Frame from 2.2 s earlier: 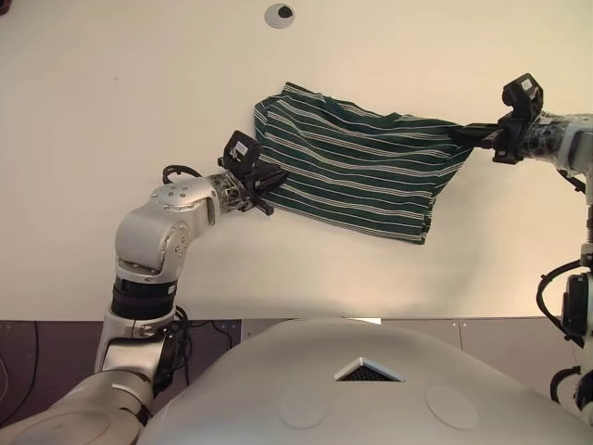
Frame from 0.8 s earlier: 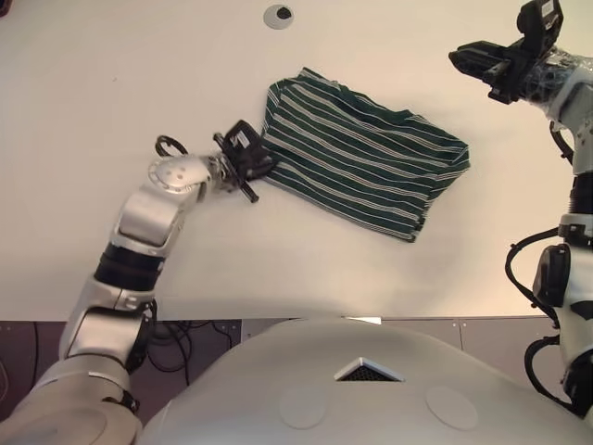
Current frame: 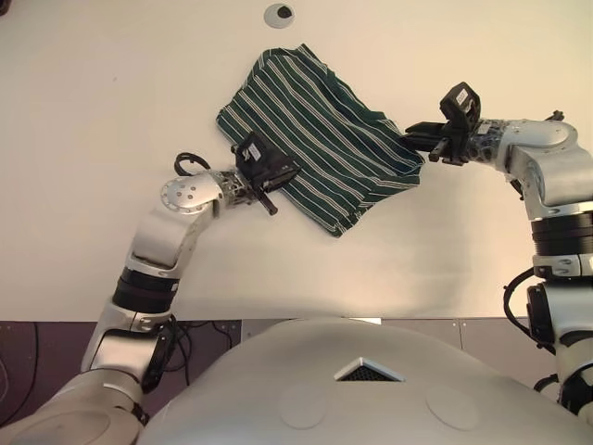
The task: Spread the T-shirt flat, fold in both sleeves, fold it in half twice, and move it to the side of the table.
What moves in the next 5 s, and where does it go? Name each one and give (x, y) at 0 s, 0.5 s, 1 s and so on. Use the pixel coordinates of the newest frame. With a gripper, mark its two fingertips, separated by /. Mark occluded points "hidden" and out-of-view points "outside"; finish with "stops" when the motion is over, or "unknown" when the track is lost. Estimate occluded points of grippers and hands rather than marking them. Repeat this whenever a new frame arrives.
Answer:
green striped T-shirt: (317, 141) (268, 102) (262, 102) (263, 103) (264, 104) (267, 103) stops
left gripper: (297, 166)/(302, 170) (220, 117)/(222, 121) (187, 122)/(201, 129) (202, 144)/(208, 152) (218, 165)/(214, 174) (224, 168)/(221, 176) (230, 171)/(228, 177) stops
right gripper: (405, 130)/(399, 139) (390, 128)/(385, 135) (334, 154)/(336, 158) (324, 159)/(327, 164) (314, 164)/(317, 170) (321, 165)/(324, 170) (328, 167)/(332, 171) (326, 165)/(330, 171) (323, 163)/(325, 170) (321, 162)/(323, 169) (330, 163)/(333, 170)

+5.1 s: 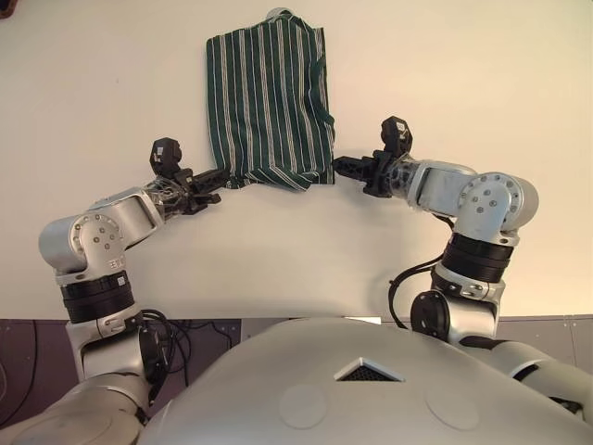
green striped T-shirt: (270, 102) (270, 102) (271, 101) (280, 109) (289, 117) (298, 124) (301, 113) (304, 102) (305, 97) stops
left gripper: (230, 172)/(229, 177) (231, 172)/(230, 177) (233, 171)/(233, 176) (241, 146)/(241, 152) (249, 121)/(249, 127) (257, 96)/(257, 103) (259, 64)/(260, 78) (261, 32)/(264, 53) (261, 41)/(269, 61) (260, 79)/(276, 93) (253, 105)/(274, 114)
right gripper: (332, 163)/(335, 170) (318, 168)/(322, 175) (326, 167)/(328, 172) (333, 146)/(334, 151) (339, 124)/(340, 130) (346, 103)/(346, 109) (349, 87)/(349, 94) (353, 70)/(352, 78) (350, 67)/(350, 74) (345, 72)/(345, 78) (348, 78)/(349, 83)

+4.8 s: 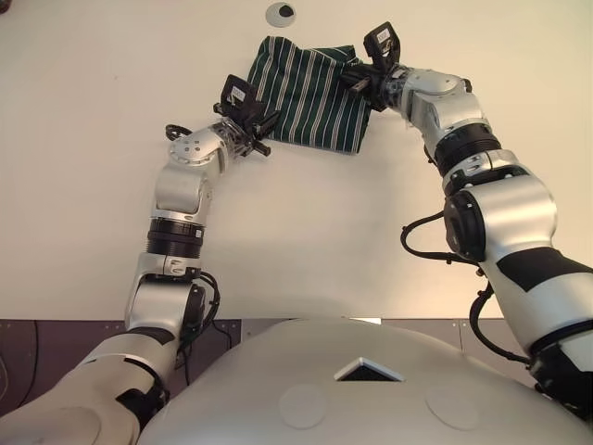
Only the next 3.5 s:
green striped T-shirt: (305, 96) (311, 96) (357, 109) (400, 156) (406, 169) (411, 149) (429, 133) (448, 118)
left gripper: (258, 102)/(281, 111) (245, 109)/(264, 117) (215, 76)/(234, 85) (185, 62)/(206, 69) (177, 73)/(198, 79) (180, 83)/(201, 88) (186, 94)/(208, 99) (193, 105)/(215, 109)
right gripper: (341, 75)/(342, 81) (359, 82)/(359, 87) (408, 105)/(408, 111) (465, 104)/(463, 116) (436, 106)/(433, 115) (400, 114)/(396, 118) (431, 106)/(421, 109) (461, 98)/(446, 100)

